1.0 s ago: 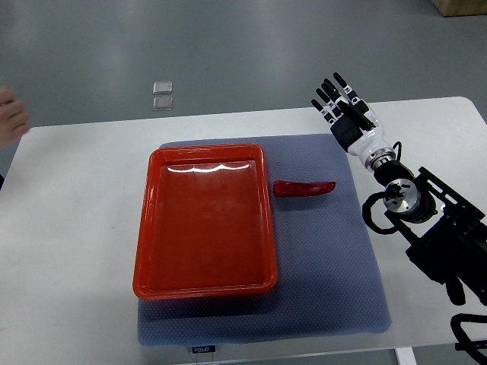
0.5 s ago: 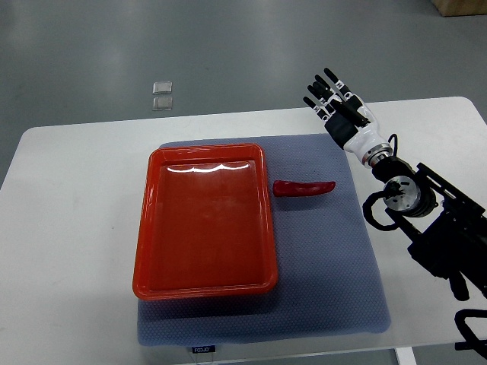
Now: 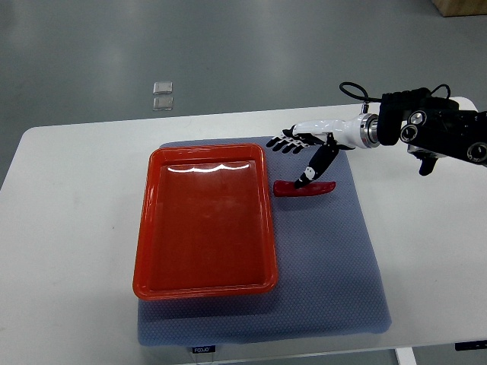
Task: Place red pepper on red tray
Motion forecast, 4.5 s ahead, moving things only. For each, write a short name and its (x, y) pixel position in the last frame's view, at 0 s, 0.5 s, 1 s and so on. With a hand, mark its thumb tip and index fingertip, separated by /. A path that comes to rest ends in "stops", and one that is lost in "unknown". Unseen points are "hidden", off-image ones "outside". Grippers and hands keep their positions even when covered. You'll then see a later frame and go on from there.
red pepper: (304, 189) (304, 189) (304, 189) (304, 186) (306, 173) (265, 161) (227, 172) (225, 187) (228, 193) (227, 196)
right five-fingered robot hand: (297, 186)/(274, 149) (309, 197)/(286, 162) (309, 203)/(289, 172) (308, 204)/(293, 178) (308, 185)/(299, 167) (268, 170)/(260, 154) (231, 181)/(222, 165) (228, 197)/(221, 180) (232, 201)/(223, 184) (232, 202)/(218, 183)

